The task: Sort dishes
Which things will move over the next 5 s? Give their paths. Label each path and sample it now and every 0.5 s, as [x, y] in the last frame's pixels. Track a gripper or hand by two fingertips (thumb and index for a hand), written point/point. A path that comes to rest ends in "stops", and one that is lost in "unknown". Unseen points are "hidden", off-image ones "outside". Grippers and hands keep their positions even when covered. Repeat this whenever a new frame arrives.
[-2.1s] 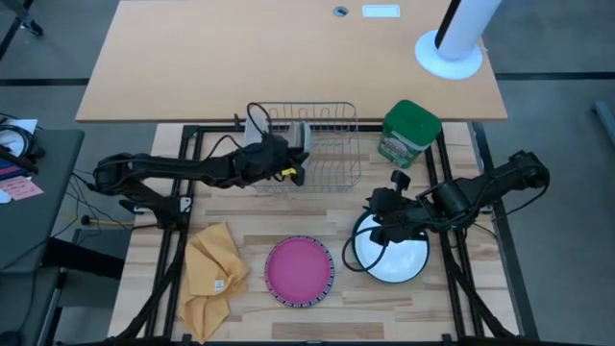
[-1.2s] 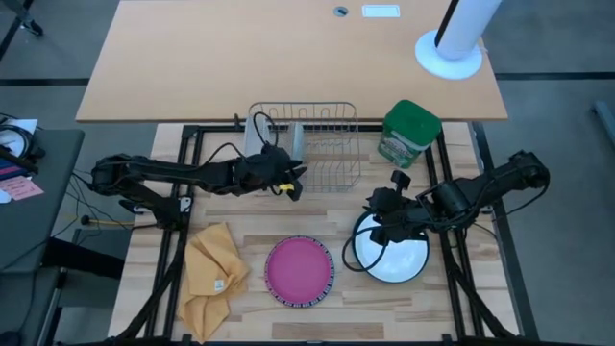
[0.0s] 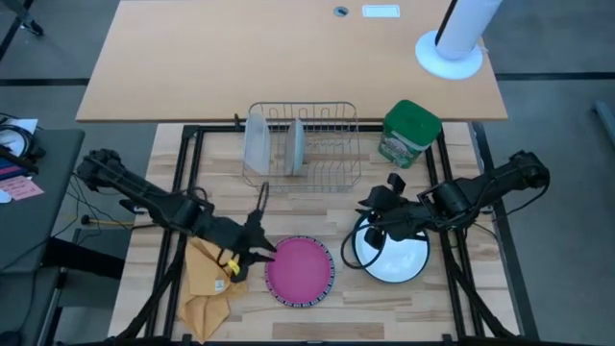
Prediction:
robot's left gripper: [276, 252]/[274, 260] [267, 255]/[267, 262] [267, 248]/[270, 257] [265, 243]/[270, 252] [269, 248]/[274, 257] [274, 249]/[278, 258] [273, 250]/[278, 260] [274, 251]/[278, 258] [276, 252]/[278, 257] stops
robot's right gripper: [355, 210]/[358, 204] [354, 217]/[357, 211] [349, 228]/[352, 222] [350, 230]/[352, 224] [350, 230]/[352, 224] [350, 230]/[352, 224] [349, 230]/[351, 224] [349, 229]/[351, 223] [349, 229]/[351, 223] [346, 230]/[348, 224] [332, 273]/[333, 267]

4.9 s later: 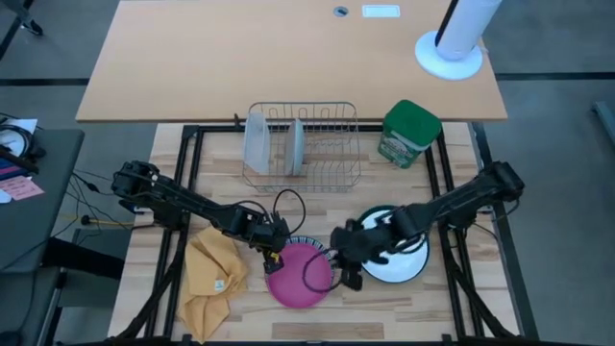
pink plate: [299, 275] [298, 272] [298, 271] [299, 271] [299, 273] [297, 272] [296, 271] [296, 270] [299, 269] [298, 266] [297, 230]
robot's left gripper: [279, 250]/[280, 250] [273, 250]/[273, 251] [275, 251]/[276, 251] [280, 251]/[280, 251] [281, 251]/[281, 251] [279, 248]/[279, 248] [274, 245]/[277, 253] [274, 240]/[278, 248] [280, 245]/[283, 253] [287, 246]/[287, 247] [283, 207]/[283, 207]
robot's right gripper: [331, 267]/[332, 261] [318, 273]/[319, 267] [322, 286]/[322, 285] [322, 287]/[323, 287] [323, 288]/[323, 288] [322, 288]/[322, 288] [320, 288]/[320, 288] [321, 289]/[321, 288] [321, 288]/[321, 288] [321, 289]/[321, 289] [341, 266]/[341, 266]

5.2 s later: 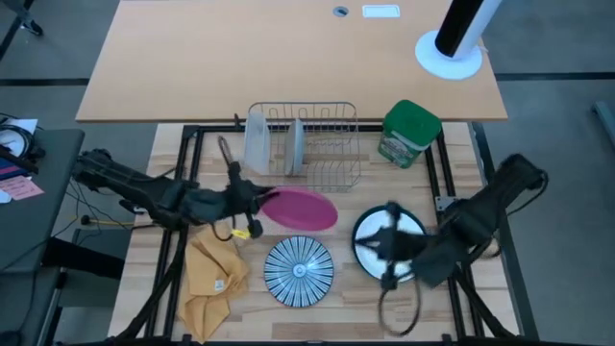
pink plate: [298, 209] [303, 197] [298, 180] [296, 174] [298, 187] [297, 231] [292, 258] [283, 288] [280, 286] [285, 234] [289, 181]
robot's left gripper: [279, 190]/[279, 190] [280, 178]/[280, 179] [269, 164]/[269, 165] [264, 159]/[265, 160] [272, 171]/[273, 172] [281, 214]/[281, 215] [279, 265]/[279, 264] [261, 297]/[262, 296] [238, 325]/[239, 325] [239, 300]/[240, 301] [257, 171]/[258, 172]
robot's right gripper: [354, 242]/[355, 241] [356, 225]/[356, 225] [357, 222]/[357, 222] [362, 217]/[362, 216] [363, 210]/[363, 209] [363, 211]/[363, 210] [362, 213]/[363, 212] [364, 220]/[365, 219] stops

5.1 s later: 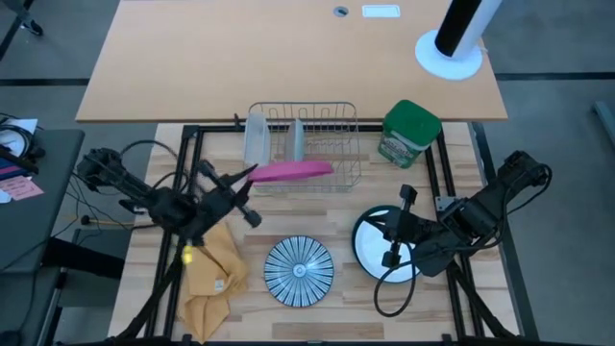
pink plate: [290, 171] [296, 180] [303, 188] [306, 193] [306, 193] [306, 193] [304, 185] [301, 175] [302, 165] [308, 153] [312, 145]
robot's left gripper: [261, 166]/[262, 167] [275, 156]/[276, 157] [282, 175]/[282, 176] [282, 176]/[282, 178] [282, 175]/[282, 178] [281, 176]/[282, 178] [287, 198]/[287, 201] [287, 201]/[287, 202] [288, 150]/[288, 151] [293, 144]/[293, 145] [312, 139]/[312, 139]

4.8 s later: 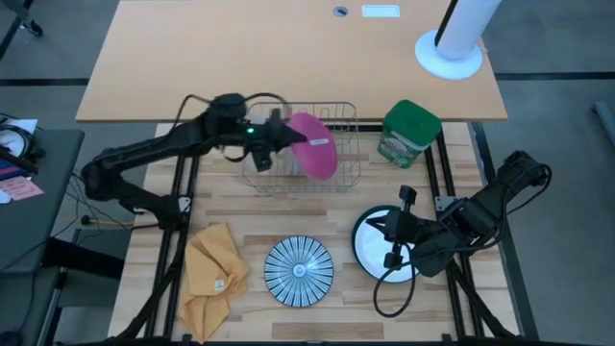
human hand: outside [261, 344]/[258, 337] [270, 344]/[264, 335] [285, 344]/[280, 336] [296, 344]/[289, 334] [305, 343]/[297, 332] [301, 344]/[295, 334] [293, 344]/[287, 338] [290, 344]/[284, 339] outside outside
robot's left gripper: [307, 140]/[306, 141] [316, 140]/[315, 140] [312, 139]/[311, 140] [312, 142]/[311, 142] [316, 144]/[315, 144] [315, 147]/[313, 147] [315, 138]/[313, 139] [320, 136]/[315, 138] [318, 137]/[309, 140] [303, 144]/[292, 148] [286, 159]/[286, 172]

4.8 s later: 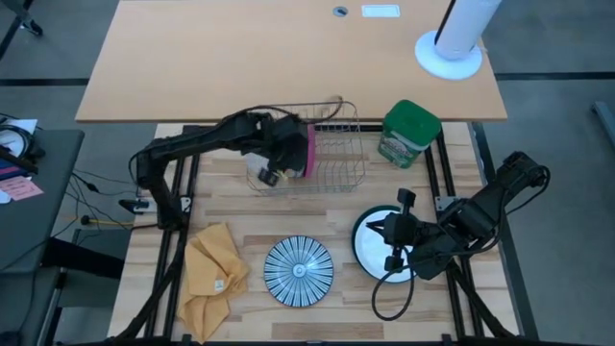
robot's left gripper: [296, 153]/[290, 164] [287, 181]/[287, 195] [275, 201]/[276, 215] [283, 229]/[281, 245] [296, 276]/[293, 290] [283, 258]/[285, 270] [280, 263]/[281, 275] [277, 269]/[277, 281] [278, 266]/[277, 279] [277, 254]/[277, 266] [268, 256]/[268, 268]
robot's right gripper: [367, 225]/[367, 224] [365, 221]/[365, 220] [347, 213]/[347, 212] [343, 215]/[344, 214] [344, 218]/[344, 217] [344, 218]/[344, 217] [350, 231]/[350, 230] [346, 241]/[346, 240] [341, 272]/[341, 271] [335, 266]/[335, 265] [333, 267]/[334, 263]

